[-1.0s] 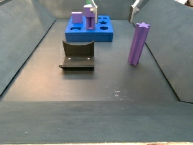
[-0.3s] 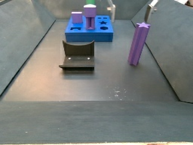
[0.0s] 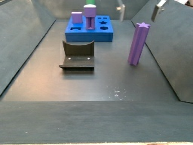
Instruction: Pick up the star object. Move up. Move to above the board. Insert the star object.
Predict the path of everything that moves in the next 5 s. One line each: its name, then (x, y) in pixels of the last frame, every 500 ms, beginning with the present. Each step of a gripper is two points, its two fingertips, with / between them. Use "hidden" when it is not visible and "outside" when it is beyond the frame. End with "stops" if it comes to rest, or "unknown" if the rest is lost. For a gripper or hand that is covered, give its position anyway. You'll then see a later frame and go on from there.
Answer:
purple star peg: (138, 44) (138, 44) (138, 44) (137, 44) (137, 43) (139, 42) (141, 34) (144, 25) (148, 14) (152, 4) (149, 7)
gripper: (124, 21)/(151, 21) (130, 29)/(154, 28) (127, 35)/(150, 34) (134, 36)/(144, 35) (134, 35)/(145, 35) (136, 35)/(147, 35) (138, 25)/(149, 25) (141, 15)/(153, 15) (148, 0)/(161, 2) outside outside

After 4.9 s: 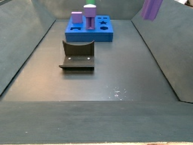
purple star peg: (152, 8) (139, 3) hidden hidden hidden (105, 2) (105, 6) (104, 9) stops

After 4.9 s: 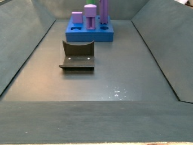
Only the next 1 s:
purple star peg: (104, 9) (104, 9) (104, 13)
gripper: outside outside (100, 4)/(107, 3)

